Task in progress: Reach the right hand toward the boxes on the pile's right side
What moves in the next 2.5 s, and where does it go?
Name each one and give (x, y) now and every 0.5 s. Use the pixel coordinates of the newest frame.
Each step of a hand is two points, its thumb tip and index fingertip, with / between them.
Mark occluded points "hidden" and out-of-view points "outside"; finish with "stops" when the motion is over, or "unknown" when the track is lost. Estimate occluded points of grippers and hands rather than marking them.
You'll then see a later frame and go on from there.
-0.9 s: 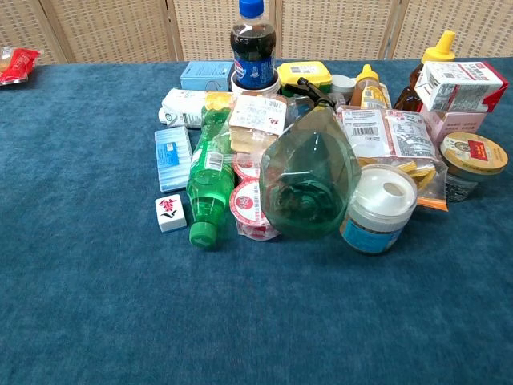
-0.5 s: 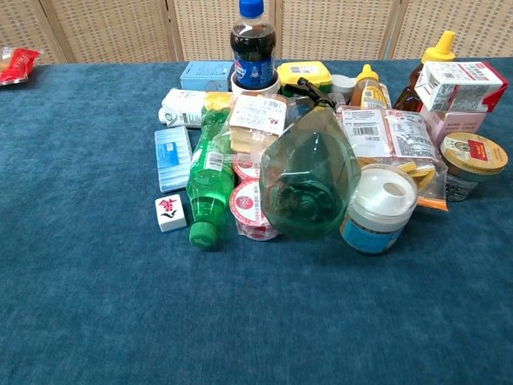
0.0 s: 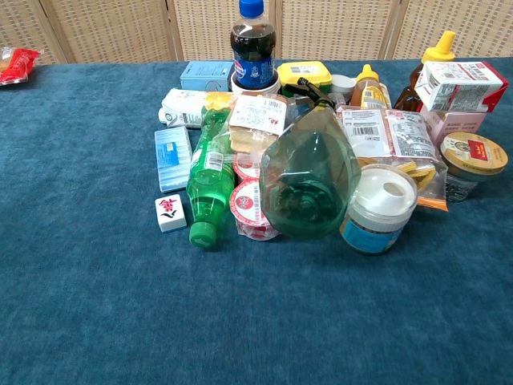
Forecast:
white and red carton: (460, 86) (460, 86) (460, 86) (460, 91) (471, 91) (492, 46)
round tin with yellow lid: (473, 156) (473, 156) (473, 156) (475, 159) (479, 168) (479, 168)
five-fingered robot hand: outside (466, 100)/(463, 37) (454, 105)/(454, 46) (450, 107)/(453, 43) (464, 106)/(463, 47) (493, 61)/(495, 4)

